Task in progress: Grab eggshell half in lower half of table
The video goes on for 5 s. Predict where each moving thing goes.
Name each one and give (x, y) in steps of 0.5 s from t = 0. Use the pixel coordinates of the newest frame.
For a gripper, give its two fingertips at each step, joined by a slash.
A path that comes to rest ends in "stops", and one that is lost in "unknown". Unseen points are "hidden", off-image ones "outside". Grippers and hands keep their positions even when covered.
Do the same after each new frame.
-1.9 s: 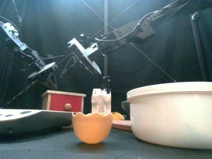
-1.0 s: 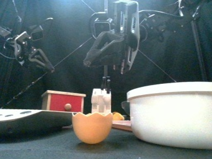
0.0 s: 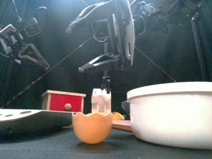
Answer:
right gripper: (68, 31)/(80, 70) (75, 32)/(87, 64) (82, 36)/(93, 64) (87, 33)/(99, 60) (90, 10)/(100, 36) (93, 0)/(102, 21) (96, 0)/(105, 12) (99, 0)/(108, 6) (103, 0)/(111, 2) (103, 0)/(110, 0) (105, 0)/(109, 19)

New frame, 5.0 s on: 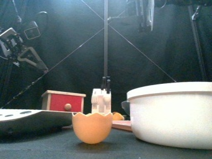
left gripper: (46, 72)/(47, 71) (42, 77)/(44, 76) stops
right gripper: (105, 0)/(109, 19) (108, 22)/(115, 41) (105, 0)/(110, 0) (101, 17)/(109, 32) (96, 26)/(105, 45) (81, 34)/(91, 54) (82, 50)/(95, 69) (99, 78)/(117, 91) (100, 92)/(114, 92) (92, 93)/(106, 93) (84, 93)/(98, 94)

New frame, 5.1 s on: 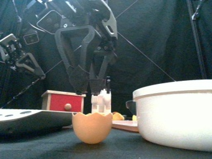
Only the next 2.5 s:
orange eggshell half: (92, 127) (94, 126) (95, 125) (96, 125) (97, 125) (99, 125)
right gripper: (81, 94)/(96, 94) (86, 105)/(100, 103) (90, 115)/(104, 112) (93, 124)/(107, 120) (94, 125)/(107, 120) (97, 124)/(103, 122)

